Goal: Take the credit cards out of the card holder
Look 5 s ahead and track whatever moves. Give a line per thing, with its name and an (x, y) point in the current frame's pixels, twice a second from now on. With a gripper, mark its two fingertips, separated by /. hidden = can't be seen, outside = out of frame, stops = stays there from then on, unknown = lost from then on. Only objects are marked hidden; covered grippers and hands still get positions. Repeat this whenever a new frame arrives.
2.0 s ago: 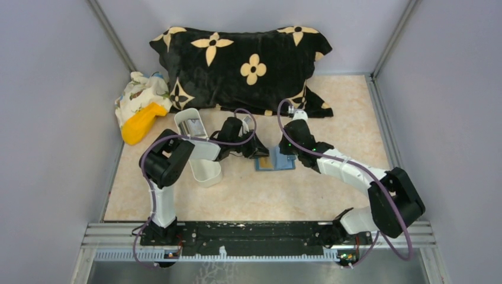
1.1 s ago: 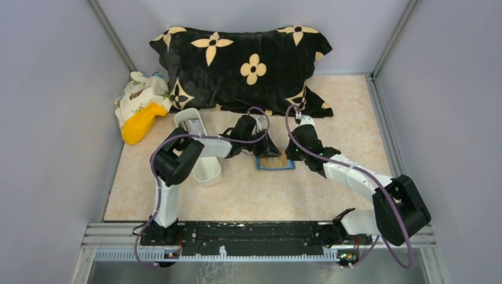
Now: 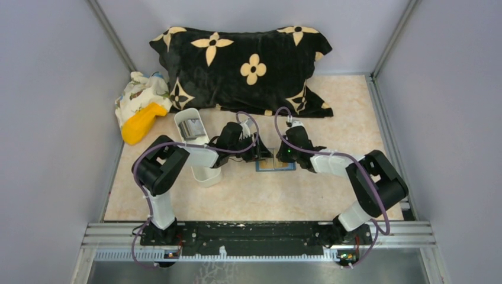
gold credit card: (282, 159) (280, 159) (279, 159) (279, 159) (279, 159) (276, 159) (275, 156) (275, 155) (269, 153) (266, 147) (267, 141)
robot's left gripper: (264, 158)/(272, 156) (261, 159)/(268, 157) (259, 161)/(266, 159) (262, 155)/(269, 153) (266, 155)/(272, 153) (266, 158)/(272, 156) (269, 155)/(273, 153) (271, 154)/(271, 154) (266, 152)/(266, 152) (259, 144)/(259, 144) (260, 139)/(260, 139)
robot's right gripper: (277, 155)/(277, 155) (276, 155)/(277, 155) (273, 156)/(275, 156) (279, 149)/(280, 149) (284, 158)/(284, 158) (283, 160)/(283, 160) (282, 159)/(282, 159) (281, 158)/(281, 158) (281, 158)/(281, 158) (281, 157)/(281, 157) (283, 140)/(283, 140)

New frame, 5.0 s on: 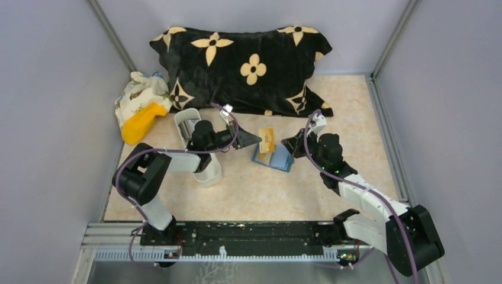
gold credit card: (267, 140) (268, 141) (267, 142) (235, 129) (205, 119) (191, 118) (196, 126) stops
robot's left gripper: (261, 139)/(261, 139) (262, 139)/(262, 139) (261, 140)/(261, 140) (234, 120)/(234, 120) (195, 116)/(195, 116) (188, 121)/(188, 121) (191, 126)/(191, 126) (189, 122)/(189, 122) (185, 124)/(188, 120) (195, 108)/(204, 103) (242, 134)/(250, 133)
robot's right gripper: (283, 140)/(283, 140) (275, 142)/(280, 140) (277, 141)/(280, 139) (285, 141)/(288, 142) (282, 148)/(285, 148) (281, 152)/(284, 152) (279, 153)/(283, 154) (278, 153)/(281, 154) (277, 154)/(281, 154) (279, 155)/(280, 155) (276, 155)/(276, 155)

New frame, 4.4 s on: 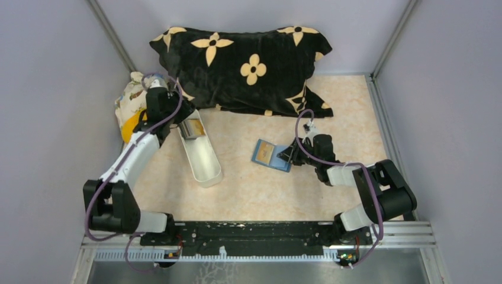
robot's left gripper: (187, 111)/(195, 105) (239, 128)/(247, 126) (252, 146)/(259, 145) (256, 158)/(262, 157) (256, 163)/(256, 163) (259, 169)/(260, 168) (255, 160)/(259, 159) (269, 156)/(272, 156) (266, 163)/(269, 163) (266, 162)/(269, 161) (260, 157)/(263, 156)
robot's right gripper: (278, 154)/(280, 155) (278, 153)/(278, 153) (276, 163)/(276, 163) (284, 163)/(284, 163) (283, 159)/(283, 159) (282, 158)/(282, 158) stops

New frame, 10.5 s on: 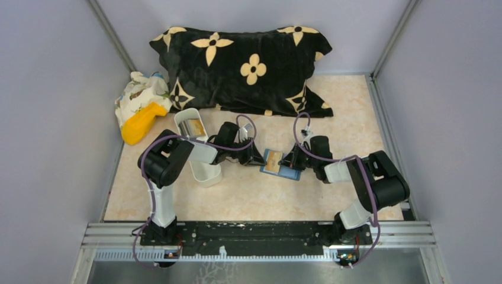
gold credit card: (274, 162) (278, 162) (287, 155) (279, 154) (276, 153) (275, 154) (275, 155) (260, 139) (245, 121) (236, 122) (231, 119)
robot's left gripper: (264, 164)/(266, 163) (264, 164)/(266, 163) (262, 164)/(264, 163) (266, 152)/(267, 152) (268, 153)/(269, 153) (274, 151)/(274, 151) (274, 153)/(274, 153) (259, 138)/(259, 138) (243, 119)/(243, 119) (234, 120)/(234, 120) (230, 116)/(230, 116)
robot's right gripper: (279, 163)/(279, 163) (284, 163)/(284, 163) (292, 156)/(292, 156) (284, 154)/(284, 154) (282, 154)/(282, 154) (282, 154)/(282, 154) (282, 154)/(282, 154) (282, 153)/(287, 154) (283, 146)/(288, 147) (280, 140)/(288, 138) (283, 139)/(290, 136)

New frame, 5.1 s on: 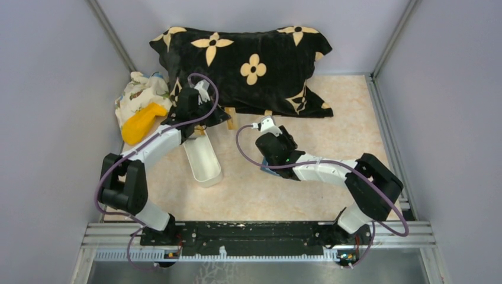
gold credit card: (230, 118) (221, 111) (205, 115) (188, 116) (195, 126) stops
robot's left gripper: (229, 116)/(229, 116) (220, 109)/(220, 109) (204, 113)/(204, 113) (185, 115)/(185, 115) (191, 125)/(191, 125) (193, 126)/(193, 126) (189, 121)/(189, 121) (190, 124)/(190, 123) (183, 125)/(189, 120) (178, 113)/(191, 104) (190, 107)/(206, 101)
robot's right gripper: (283, 139)/(290, 136) (277, 142)/(284, 138) (274, 143)/(281, 140) (274, 143)/(281, 141) (275, 144)/(281, 141) (275, 145)/(281, 142) (275, 146)/(281, 144) (276, 149)/(282, 146) (277, 151)/(282, 148) (278, 149)/(283, 146) (244, 146)/(251, 141)

